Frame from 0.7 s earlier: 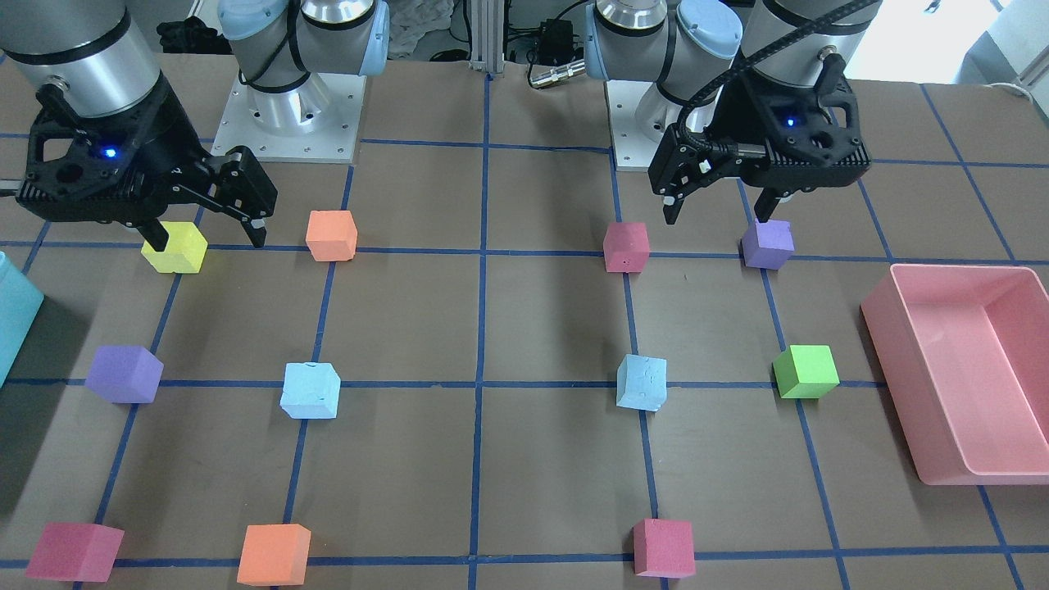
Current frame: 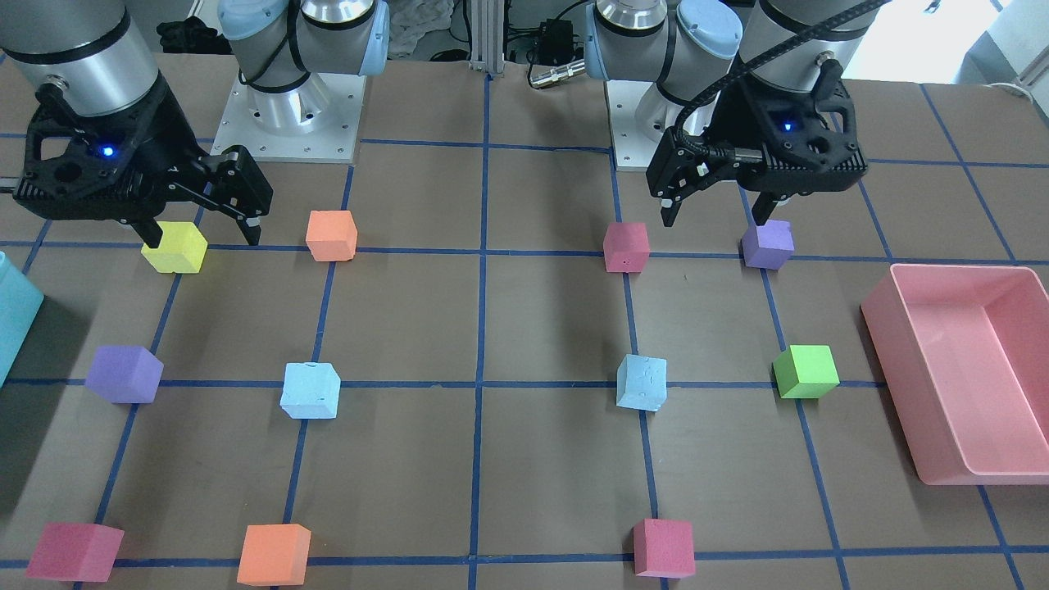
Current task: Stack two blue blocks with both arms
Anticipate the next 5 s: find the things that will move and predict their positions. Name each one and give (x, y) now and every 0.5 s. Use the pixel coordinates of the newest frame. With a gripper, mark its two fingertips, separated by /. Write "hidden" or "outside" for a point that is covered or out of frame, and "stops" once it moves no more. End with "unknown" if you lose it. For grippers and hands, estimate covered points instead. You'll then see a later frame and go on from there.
light blue block: (310, 390) (310, 390) (310, 390) (310, 390) (310, 390) (330, 388) (387, 384) (444, 380) (481, 377) stops
robot's left gripper: (753, 220)/(670, 221) (749, 218)/(668, 219) (742, 223)/(662, 224) (718, 254)/(645, 256) (688, 323)/(624, 324) (675, 328)/(615, 329) (671, 351)/(612, 352) (670, 362)/(612, 361) (667, 364)/(610, 363) (666, 378)/(611, 376) (648, 383)/(615, 384)
robot's right gripper: (252, 239)/(161, 242) (255, 240)/(164, 243) (263, 256)/(174, 259) (315, 364)/(243, 369) (341, 389)/(280, 394) (334, 393)/(296, 396) (450, 382)/(412, 385) (502, 370)/(466, 372) (508, 369)/(455, 372) (453, 305)/(378, 308) (333, 242)/(245, 251)

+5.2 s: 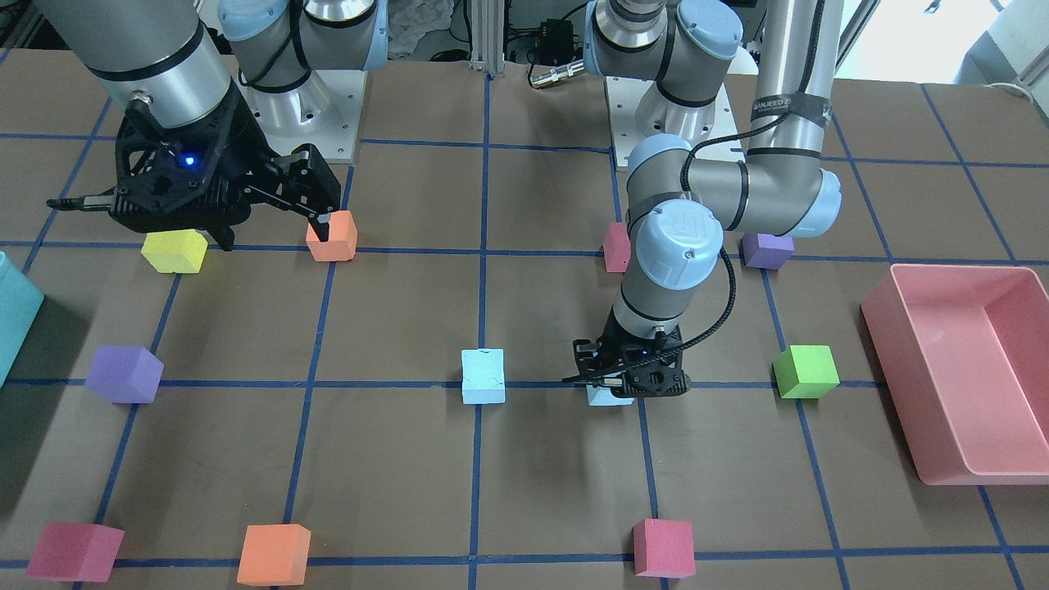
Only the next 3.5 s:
light blue block: (611, 379) (555, 365) (499, 352) (482, 353) stops
robot's left gripper: (629, 379)/(598, 381) (559, 357)/(526, 360) (516, 348)/(482, 352) (500, 356)/(466, 360) (504, 358)/(470, 362) (532, 352)/(464, 358) (684, 312)/(604, 310) (754, 246)/(671, 243)

